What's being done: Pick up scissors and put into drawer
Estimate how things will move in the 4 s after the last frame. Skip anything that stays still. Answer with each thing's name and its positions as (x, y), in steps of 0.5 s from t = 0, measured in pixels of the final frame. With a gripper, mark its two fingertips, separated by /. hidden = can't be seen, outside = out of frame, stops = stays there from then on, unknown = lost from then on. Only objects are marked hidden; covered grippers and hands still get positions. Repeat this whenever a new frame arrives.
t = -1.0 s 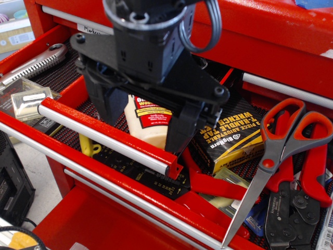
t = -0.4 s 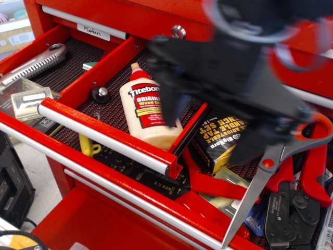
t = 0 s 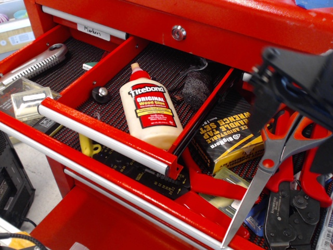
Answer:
orange and gray scissors: (279, 151) (279, 151) (279, 151) (279, 151) (279, 151) (274, 142) (237, 121) (169, 81) (147, 92)
black gripper: (253, 133)/(316, 172) (244, 144)/(301, 177) (236, 155)/(286, 182) (238, 168)/(277, 188) (247, 182)/(271, 194) (242, 170)/(263, 186) (198, 145)/(218, 162) (132, 91)/(149, 109) (116, 81)/(137, 103)

